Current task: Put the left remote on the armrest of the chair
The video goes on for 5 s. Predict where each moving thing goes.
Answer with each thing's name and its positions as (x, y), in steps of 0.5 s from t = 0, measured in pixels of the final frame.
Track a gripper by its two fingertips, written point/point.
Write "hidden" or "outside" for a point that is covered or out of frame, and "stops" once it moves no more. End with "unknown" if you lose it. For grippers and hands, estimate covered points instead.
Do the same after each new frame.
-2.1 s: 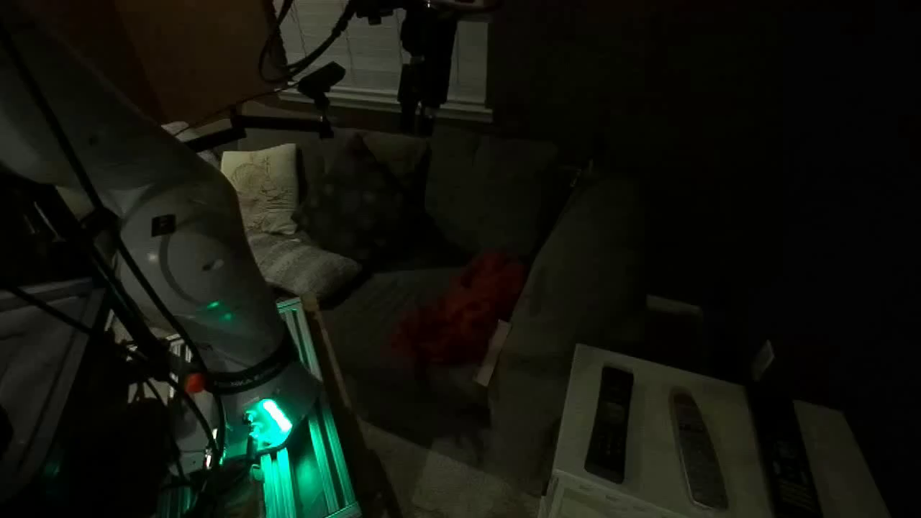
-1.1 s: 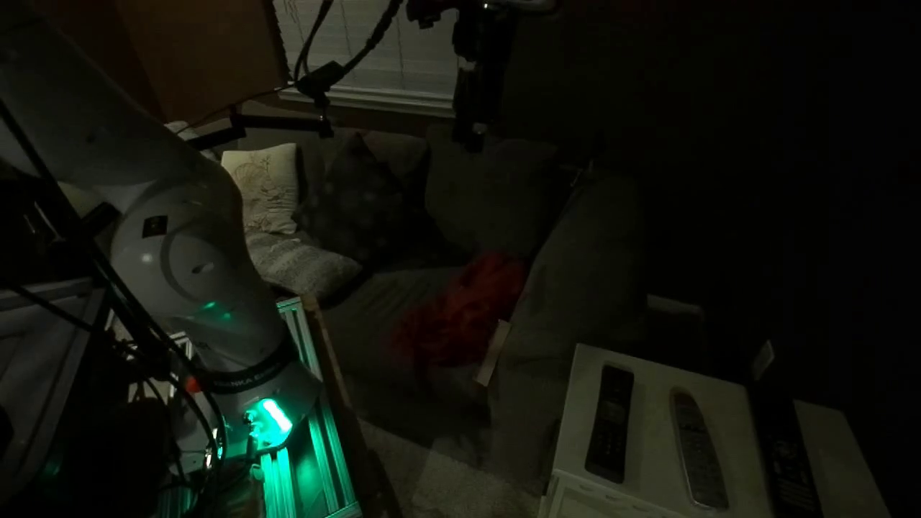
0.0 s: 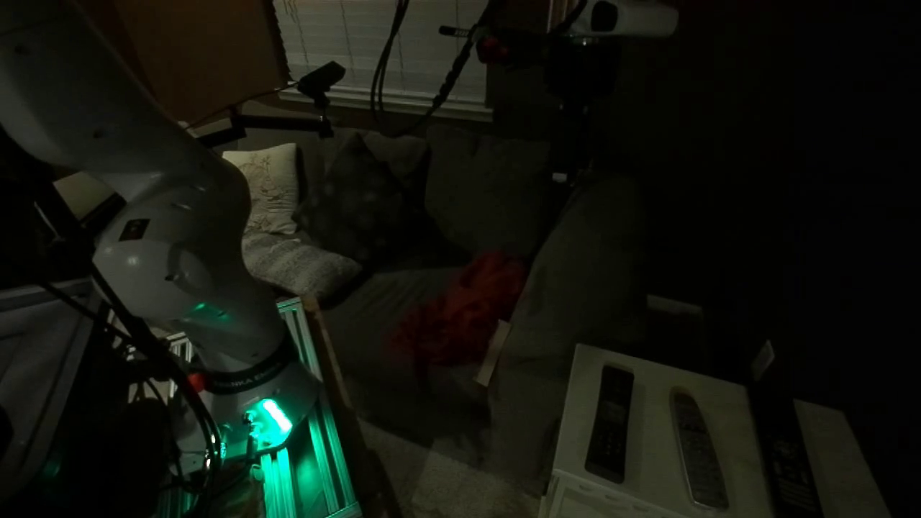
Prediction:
gripper: (560, 201)/(570, 182) (597, 266)/(579, 230) (610, 299)/(587, 264) (614, 319)/(575, 279) (608, 333)/(564, 292) (627, 340)/(575, 305) (620, 386)/(570, 350) (624, 397)/(574, 361) (651, 413)/(597, 384) (650, 425)/(599, 400) (632, 414)/(602, 399)

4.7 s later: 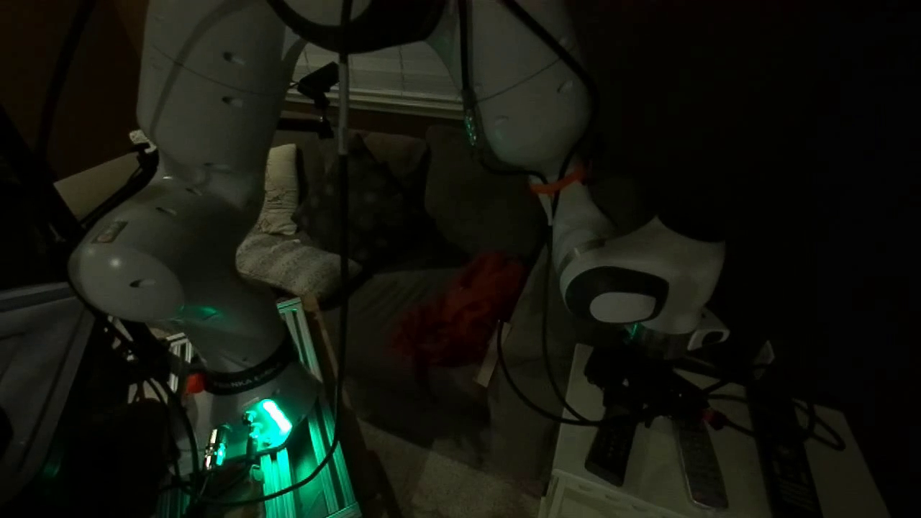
black remote control: (617, 427) (586, 394) (570, 350) (556, 305) (553, 256) (574, 279) (577, 279) (581, 280) (573, 290) (569, 298) (574, 298)
gripper: (647, 423)/(607, 404) (607, 392)/(579, 378) (572, 302)/(547, 295) (567, 297)/(544, 288) (572, 257)/(554, 244) (594, 287)/(580, 271) (598, 289)/(587, 271) (608, 288)/(602, 271) (596, 313)/(598, 298) (588, 318)/(591, 303) (591, 318)/(593, 304)

